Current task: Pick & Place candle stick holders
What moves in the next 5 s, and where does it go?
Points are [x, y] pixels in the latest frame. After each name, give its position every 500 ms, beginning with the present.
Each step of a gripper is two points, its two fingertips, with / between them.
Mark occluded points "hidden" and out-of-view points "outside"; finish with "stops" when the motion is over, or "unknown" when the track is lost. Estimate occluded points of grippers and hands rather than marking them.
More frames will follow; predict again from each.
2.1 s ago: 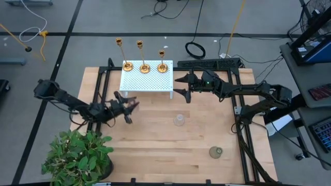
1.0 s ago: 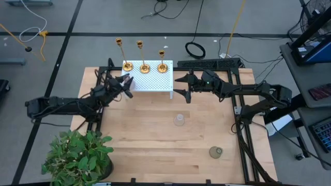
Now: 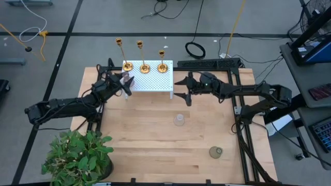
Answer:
clear glass holder: [179, 120] [179, 120] [179, 120] [179, 120] [179, 120] [179, 120] [179, 120] [178, 114] [172, 107] [155, 99] [148, 84]
robot's left gripper: [128, 72]/[134, 77] [127, 71]/[134, 78] [126, 75]/[132, 83] [134, 94]/[137, 105] [136, 108]/[135, 120] [136, 110]/[134, 122] [136, 109]/[135, 120] [136, 109]/[135, 120] [136, 109]/[135, 121] [136, 113]/[134, 125] [135, 114]/[133, 126]
robot's right gripper: [173, 93]/[174, 84] [173, 105]/[173, 95] [175, 112]/[173, 102] [181, 119]/[180, 109] [180, 119]/[180, 110] [178, 120]/[178, 111] [174, 121]/[174, 113] [173, 114]/[173, 110] [165, 108]/[166, 104] [148, 99]/[149, 95] [142, 83]/[143, 79]

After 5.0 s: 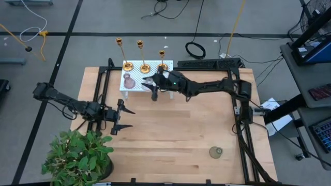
robot's left gripper: [135, 114]/[133, 126] [135, 114]/[133, 126] [135, 114]/[133, 126] [135, 114]/[133, 126] [135, 114]/[133, 126] [135, 114]/[133, 126] [135, 112]/[133, 124] [134, 107]/[134, 119] stops
robot's right gripper: [142, 83]/[143, 79] [139, 79]/[141, 75] [140, 77]/[142, 71] [139, 77]/[142, 69] [141, 79]/[144, 69] [161, 98]/[161, 88] [194, 127]/[191, 116] [214, 147]/[205, 138] [225, 157]/[215, 149] [222, 158]/[212, 150] [219, 157]/[212, 151]

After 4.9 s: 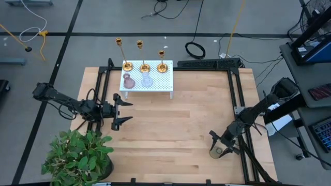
green glass holder: [216, 152] [207, 145] [198, 120] [184, 103] [175, 93] [170, 88] [166, 83] stops
robot's left gripper: [133, 105]/[133, 117] [133, 105]/[133, 117] [133, 105]/[133, 117] [133, 105]/[133, 118] [134, 106]/[134, 118] [134, 106]/[134, 119] [134, 106]/[134, 119] [134, 106]/[134, 119] [134, 106]/[134, 118] [133, 106]/[134, 118] [131, 102]/[132, 107]
robot's right gripper: [220, 157]/[212, 151] [209, 150]/[206, 145] [194, 123]/[193, 118] [180, 106]/[181, 101] [163, 84]/[165, 79] [157, 79]/[160, 75] [158, 79]/[160, 74] [158, 76]/[160, 71] [157, 75]/[160, 68] [160, 80]/[162, 71] [183, 91]/[183, 89]

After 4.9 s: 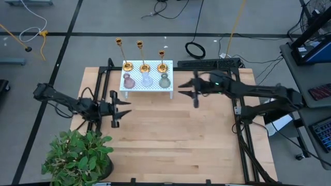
robot's left gripper: [131, 104]/[132, 111] [128, 98]/[128, 98] [121, 95]/[121, 95] [124, 98]/[124, 98] [127, 103]/[127, 103] [128, 109]/[128, 109] [130, 108]/[130, 108] [130, 109]/[130, 109] [130, 112]/[130, 112] stops
robot's right gripper: [177, 91]/[177, 86] [198, 93]/[198, 93] [202, 98]/[202, 98] [206, 98]/[206, 98] [207, 100]/[207, 100] stops

